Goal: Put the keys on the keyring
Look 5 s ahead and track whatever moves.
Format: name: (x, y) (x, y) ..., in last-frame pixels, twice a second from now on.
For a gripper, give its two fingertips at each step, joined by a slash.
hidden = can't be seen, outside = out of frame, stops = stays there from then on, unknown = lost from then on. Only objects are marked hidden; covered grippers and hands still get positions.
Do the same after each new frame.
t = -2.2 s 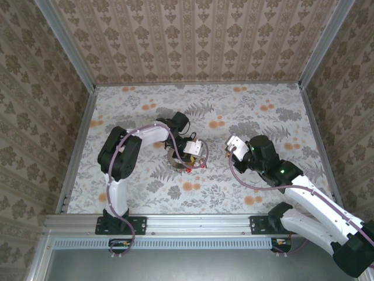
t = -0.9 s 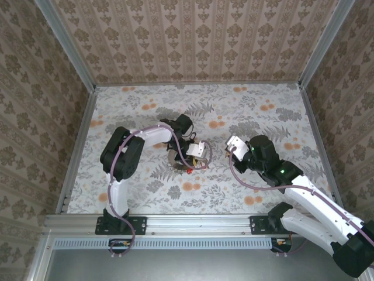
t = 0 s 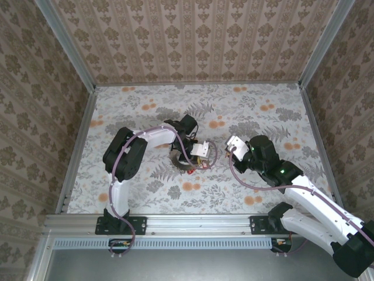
metal keyring disc with tagged keys: (184, 157) (183, 157) (183, 157) (183, 157) (181, 155) (179, 152) (176, 151) (174, 153) stops
key with red tag: (228, 155) (228, 155) (225, 157) (224, 157) hidden hidden hidden (223, 168) (216, 175) (209, 179) (206, 177)
robot's left gripper: (199, 162)/(199, 164) (196, 161)/(196, 161) (196, 152)/(196, 153) (197, 165)/(196, 168) (196, 159)/(194, 166) (193, 157)/(192, 164) (191, 156)/(190, 162) (189, 152)/(188, 156) (160, 123)/(165, 129) (137, 134)/(145, 136) (122, 129)/(135, 127)
robot's right gripper: (229, 152)/(229, 152) (229, 152)/(229, 152) (224, 155)/(224, 155) (225, 156)/(225, 156) (225, 156)/(226, 156) (225, 156)/(226, 156) (225, 156)/(226, 156) (227, 159)/(228, 158) (223, 182)/(223, 181) (216, 177)/(217, 173) (196, 160)/(198, 153)

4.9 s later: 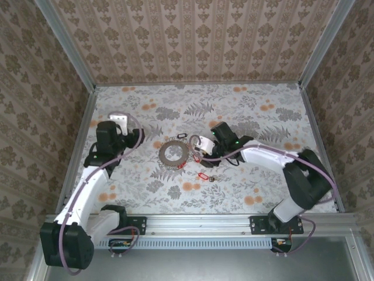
robot's left gripper: (128, 130)/(141, 130) (136, 144)/(146, 140) (151, 153)/(161, 149) (156, 156)/(166, 154) (156, 157)/(167, 155) (157, 160)/(167, 158) stops
robot's right gripper: (201, 162)/(204, 155) (186, 160)/(187, 153) (188, 159)/(188, 154) (195, 148)/(196, 144) (193, 164)/(193, 159) (192, 161)/(191, 155) (191, 161)/(191, 156) (189, 157)/(189, 157) (187, 157)/(187, 156) stops

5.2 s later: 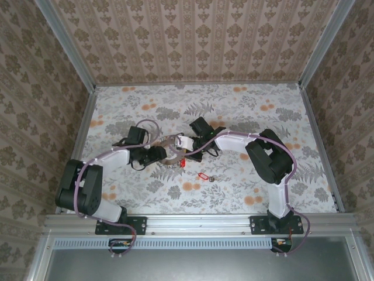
metal keyring disc with tagged keys: (171, 150) (173, 146) (180, 148) (184, 156) (181, 155) (178, 155) (179, 154) (182, 154) (185, 154) (187, 153) (189, 152)
robot's left gripper: (156, 160)/(165, 156) (146, 125)/(153, 126) (166, 131)/(169, 139) (173, 134)/(175, 144) (178, 139)/(179, 144) (180, 140)/(180, 140) (182, 138)/(182, 138) (185, 139)/(185, 139) (185, 138)/(185, 138) (187, 139)/(187, 139) (186, 136)/(186, 141)
robot's right gripper: (185, 156)/(185, 155) (184, 141)/(184, 141) (180, 133)/(180, 133) (181, 141)/(181, 141) (181, 142)/(181, 142) (182, 141)/(182, 139) (188, 143)/(189, 137) (188, 138)/(188, 135) (189, 140)/(190, 135) (190, 139)/(190, 137) (192, 141)/(192, 140)

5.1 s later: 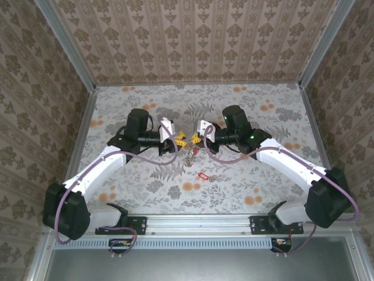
robot's left gripper: (186, 138)/(186, 144) (189, 141)/(189, 147) (189, 141)/(189, 142) (189, 140)/(189, 140) (190, 136)/(190, 136) (190, 134)/(190, 134) (190, 133)/(190, 133) (190, 132)/(190, 134) (188, 134)/(188, 141) (189, 132)/(190, 140) (192, 132)/(192, 138)
robot's right gripper: (192, 141)/(192, 140) (191, 141)/(191, 140) (191, 141)/(191, 141) (193, 142)/(193, 138) (195, 138)/(196, 133) (192, 136)/(193, 133) (194, 136)/(194, 132) (194, 135)/(194, 134) (195, 138)/(195, 138) stops

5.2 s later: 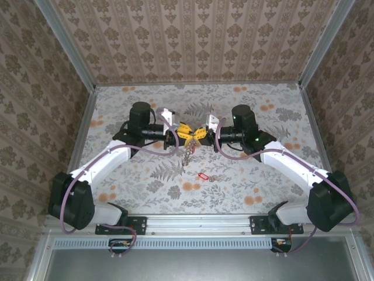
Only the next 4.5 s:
metal keyring disc with tagged keys: (189, 150) (189, 150) (191, 150) (185, 149) (177, 153) (171, 152) (172, 150) (172, 150) (170, 149) (168, 147)
robot's left gripper: (192, 133)/(192, 138) (192, 136)/(192, 136) (191, 136)/(191, 136) (182, 136)/(182, 136) (176, 138)/(176, 138) (169, 138)/(169, 138) (168, 137)/(168, 137) (168, 137)/(168, 137) (166, 135)/(166, 135) (163, 134)/(163, 134)
robot's right gripper: (194, 137)/(194, 136) (193, 137)/(193, 136) (203, 142)/(204, 135) (218, 171)/(218, 160) (215, 180)/(215, 171) (210, 182)/(209, 175) (210, 180)/(209, 177) (210, 180)/(209, 176) (213, 180)/(212, 174) (210, 184)/(210, 178)

